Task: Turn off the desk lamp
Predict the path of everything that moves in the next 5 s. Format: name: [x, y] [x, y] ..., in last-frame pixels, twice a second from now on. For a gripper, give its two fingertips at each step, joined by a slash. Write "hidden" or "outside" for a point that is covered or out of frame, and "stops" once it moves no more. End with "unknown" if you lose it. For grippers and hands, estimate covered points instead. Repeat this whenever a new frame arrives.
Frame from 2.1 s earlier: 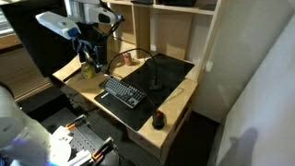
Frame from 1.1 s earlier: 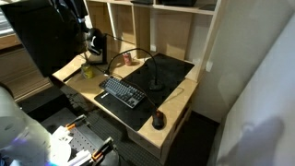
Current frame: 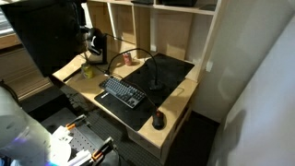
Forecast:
gripper: [84, 32]/[81, 24] [91, 35]/[89, 27] [106, 44]/[109, 37] [110, 46]/[116, 38] [125, 48]/[132, 41] [127, 56]/[134, 50] [134, 60]/[142, 55] [135, 60]/[143, 55] [139, 64]/[147, 59] [139, 66]/[147, 60] [142, 68]/[150, 63]

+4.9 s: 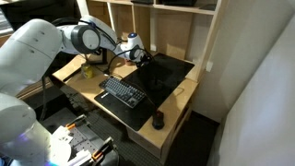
gripper: [142, 68]/[150, 64] [144, 67]/[152, 63] [146, 65]/[151, 63] [148, 65]/[150, 64] [144, 66]/[150, 64] [144, 67]/[152, 64] [146, 67]/[152, 64] [149, 67]/[151, 66] [148, 67]/[152, 66] [144, 68]/[153, 65] [145, 67]/[153, 64]

